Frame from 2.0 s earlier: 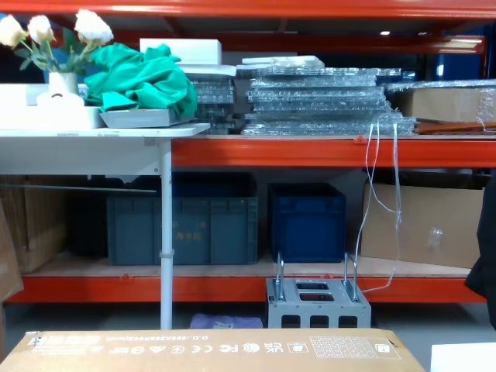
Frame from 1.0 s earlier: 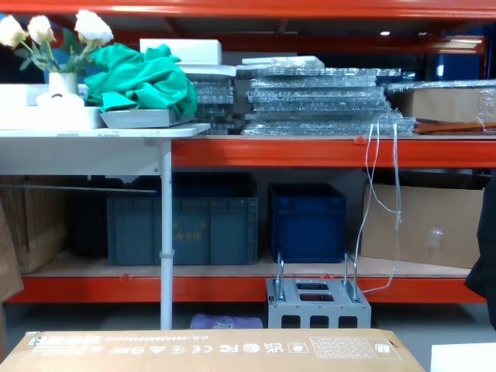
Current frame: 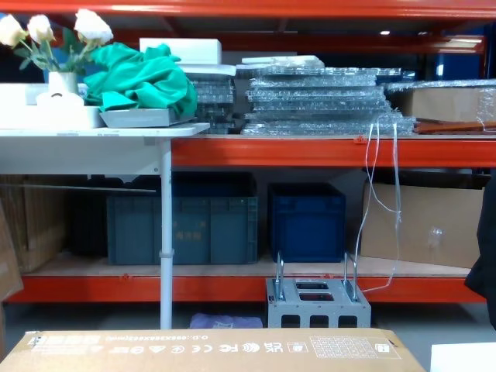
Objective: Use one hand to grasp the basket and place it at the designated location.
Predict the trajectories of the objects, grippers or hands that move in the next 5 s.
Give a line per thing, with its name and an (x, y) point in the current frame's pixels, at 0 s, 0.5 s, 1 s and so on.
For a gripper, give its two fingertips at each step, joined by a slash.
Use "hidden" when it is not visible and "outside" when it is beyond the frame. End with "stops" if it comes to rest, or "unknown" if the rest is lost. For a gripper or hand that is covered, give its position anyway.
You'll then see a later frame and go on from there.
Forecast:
clear plastic basket with red bar handle: hidden hidden hidden hidden hidden hidden hidden hidden hidden (484, 242) (467, 256)

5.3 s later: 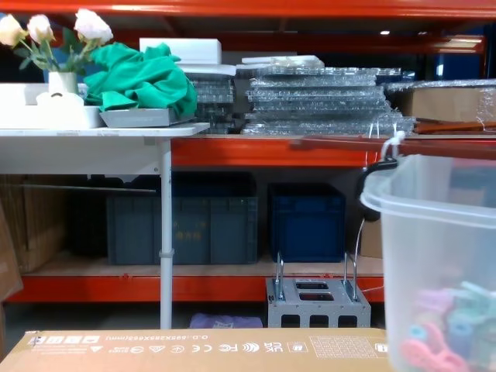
clear plastic basket with red bar handle: (453, 267) (425, 287) (390, 307) (346, 329) (322, 346) (315, 356) (317, 362) (320, 365) (324, 366) (329, 367) (330, 367)
black robot gripper: outside outside outside (436, 288)/(452, 314) (401, 336)/(415, 357) (387, 361)/(402, 370) (385, 369)/(403, 370) (381, 369)/(408, 370) (376, 365)/(418, 370) (371, 360)/(427, 370) (376, 318)/(427, 355)

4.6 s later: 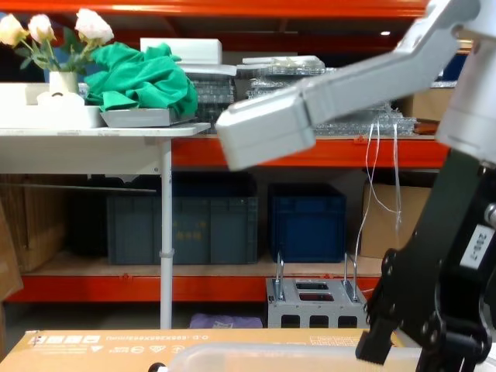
black robot gripper: (370, 360)/(429, 370) (377, 308)/(427, 350) (384, 256)/(425, 329) (379, 264)/(420, 341) (366, 291)/(402, 362) (357, 325)/(392, 370) (352, 354)/(393, 370) (351, 370)/(391, 370) (356, 370)/(385, 370) (362, 370)/(380, 370) (362, 370)/(376, 370)

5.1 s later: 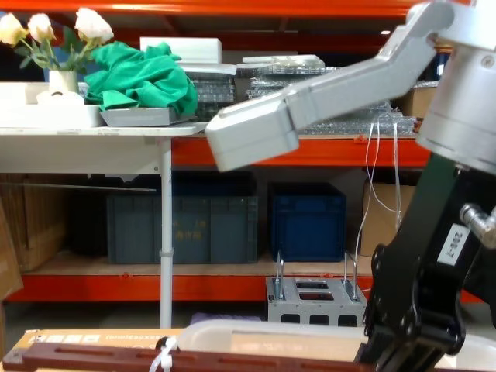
clear plastic basket with red bar handle: (333, 360) (329, 341) (376, 311) (412, 291) (438, 276) (458, 262) (479, 247) (492, 240) hidden hidden hidden
black robot gripper: (362, 370)/(376, 370) (378, 312)/(390, 336) (435, 243)/(441, 263) (478, 203)/(479, 219) outside outside outside outside outside outside outside

